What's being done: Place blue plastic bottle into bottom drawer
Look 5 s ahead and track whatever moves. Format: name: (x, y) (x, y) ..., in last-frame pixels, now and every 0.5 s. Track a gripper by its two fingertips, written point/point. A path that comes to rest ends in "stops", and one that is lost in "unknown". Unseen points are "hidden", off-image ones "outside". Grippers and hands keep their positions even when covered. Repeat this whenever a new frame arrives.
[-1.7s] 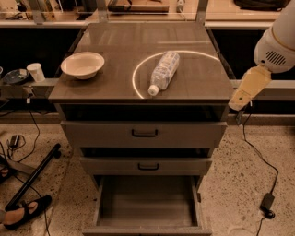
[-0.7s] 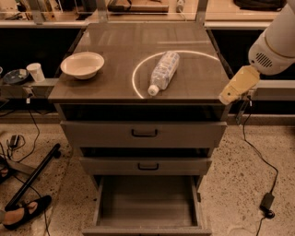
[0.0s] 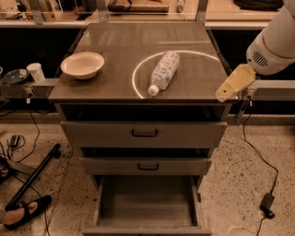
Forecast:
robot gripper with yellow fingers: (218, 99)/(284, 69) (217, 93)/(287, 68) (215, 90)/(287, 68) (214, 88)/(287, 67) (215, 83)/(292, 68) (216, 81)/(293, 69) (211, 81)/(288, 70) (204, 81)/(281, 70) (199, 82)/(274, 70) (199, 74)/(263, 76) (195, 73)/(255, 78)

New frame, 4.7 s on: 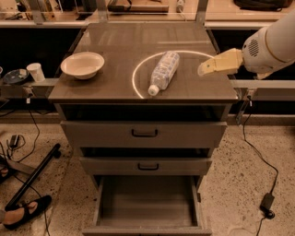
robot gripper with yellow fingers: (199, 72)/(260, 78) (193, 73)/(253, 78) (186, 74)/(246, 78) (173, 80)/(233, 81) (153, 92)/(214, 85) (160, 87)/(219, 84) (163, 77)/(219, 77) (163, 66)/(216, 68) (162, 58)/(215, 61) (163, 56)/(217, 60) (164, 53)/(219, 60)

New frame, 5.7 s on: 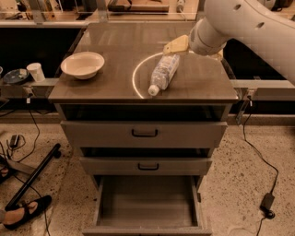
clear plastic bottle with blue label: (165, 72) (165, 72) (165, 72) (165, 72) (165, 72) (162, 72) (162, 71) (161, 70) (161, 65) (165, 66) (169, 69)
robot gripper with yellow fingers: (164, 52)/(220, 60) (153, 58)/(208, 63) (143, 60)/(198, 64) (137, 67)/(188, 69) (140, 69)/(184, 69) (149, 71)/(174, 70) (151, 71)/(172, 70) (151, 70)/(172, 69) (150, 65)/(172, 63) (153, 66)/(176, 64) (157, 69)/(180, 67)

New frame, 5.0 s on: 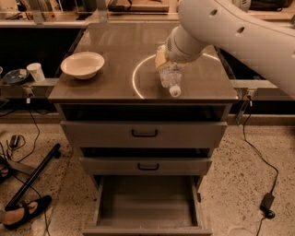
clear plastic bottle with blue label: (169, 69) (174, 72) (178, 76) (183, 80) (185, 83) (187, 87) (187, 91) (189, 92) (193, 95) (197, 99) (198, 112)
robot gripper with yellow fingers: (157, 69)/(180, 67) (162, 72)/(186, 70) (166, 75)/(191, 73) (170, 79)/(195, 77) (172, 83)/(198, 80) (172, 86)/(200, 83) (171, 89)/(201, 86) (175, 88)/(204, 87) (179, 91)/(208, 92) (183, 93)/(211, 97) (184, 105)/(212, 111)

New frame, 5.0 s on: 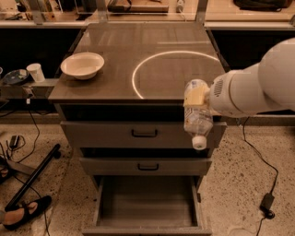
clear plastic bottle with blue label: (198, 112) (197, 123) (197, 134) (197, 144) (197, 153) (195, 157) (191, 165) (189, 175) (186, 181) (186, 179) (185, 177)
robot gripper with yellow fingers: (184, 105)/(212, 111) (184, 116)/(212, 122) (184, 128)/(211, 133) (184, 137)/(211, 143) (184, 146)/(211, 151) (183, 150)/(208, 156) (181, 158)/(205, 165) (179, 167)/(201, 175) (177, 173)/(197, 182) (177, 171)/(197, 181) (176, 170)/(196, 179)

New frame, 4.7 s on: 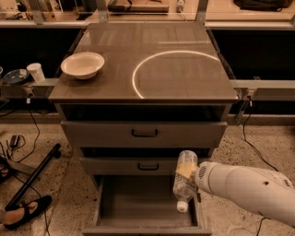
clear plastic bottle with blue label: (186, 179) (184, 176) (183, 178) (181, 181) (181, 181) (179, 186) (178, 189) (177, 193) (176, 196) (175, 199) (174, 200)
robot gripper with yellow fingers: (177, 171)/(197, 181) (176, 169)/(196, 178) (175, 170)/(194, 180) (174, 173)/(192, 183) (174, 173)/(192, 183) (173, 178)/(190, 188) (171, 182)/(188, 192) (170, 185)/(186, 195) (170, 188)/(185, 198) (169, 191)/(184, 201) (168, 192)/(183, 202)

